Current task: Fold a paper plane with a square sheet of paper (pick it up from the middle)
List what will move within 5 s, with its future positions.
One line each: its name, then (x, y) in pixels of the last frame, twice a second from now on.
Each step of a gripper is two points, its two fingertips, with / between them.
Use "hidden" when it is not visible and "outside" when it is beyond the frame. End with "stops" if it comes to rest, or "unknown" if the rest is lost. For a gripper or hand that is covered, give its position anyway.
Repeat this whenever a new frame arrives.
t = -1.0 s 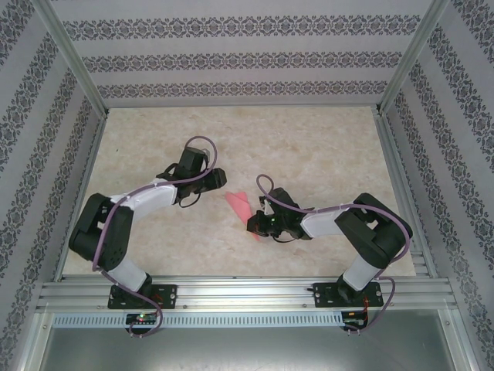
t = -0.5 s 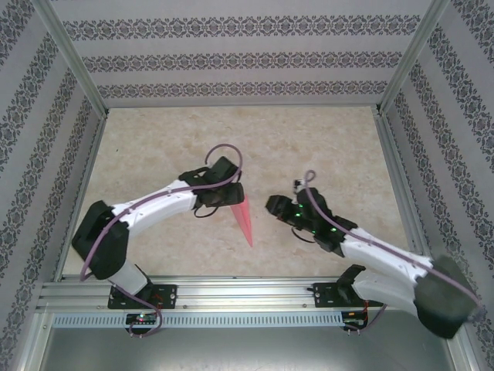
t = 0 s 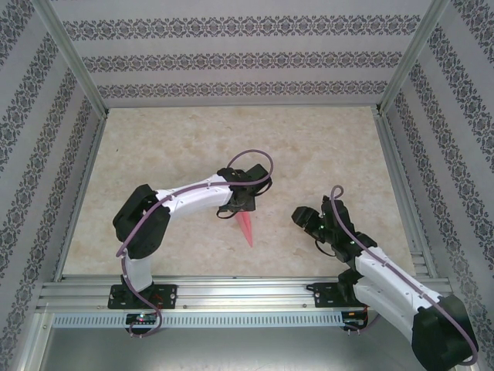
pink folded paper plane: (241, 214) (241, 214) (237, 216) (236, 215) (236, 215) (236, 215) (243, 211) (254, 205) (263, 200) stops
robot's left gripper: (227, 206)/(244, 204) (228, 211)/(236, 210) (224, 213)/(224, 213) (227, 211)/(227, 211) (227, 211)/(228, 211) (227, 211)/(228, 211) (227, 212)/(229, 211) (217, 195)/(229, 191) (206, 201)/(219, 195) stops
robot's right gripper: (294, 214)/(303, 221) (284, 216)/(294, 223) (258, 216)/(269, 220) (241, 221)/(251, 223) (233, 224)/(242, 226) (235, 225)/(240, 225) (237, 225)/(238, 225) (262, 200)/(263, 200) (265, 209)/(266, 209) stops

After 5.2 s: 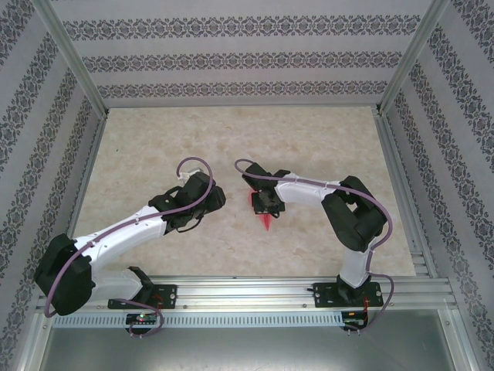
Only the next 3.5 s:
robot's left gripper: (206, 201)/(219, 196) (202, 200)/(216, 195) (200, 200)/(214, 195) (194, 199)/(209, 194) (172, 199)/(200, 191) (156, 197)/(186, 190) (134, 185)/(164, 178) (142, 174)/(169, 173)
robot's right gripper: (263, 209)/(267, 209) (262, 206)/(267, 207) (259, 204)/(267, 205) (264, 173)/(281, 174) (337, 179)/(366, 186) (327, 170)/(354, 173) (329, 164)/(356, 168) (330, 164)/(356, 167)

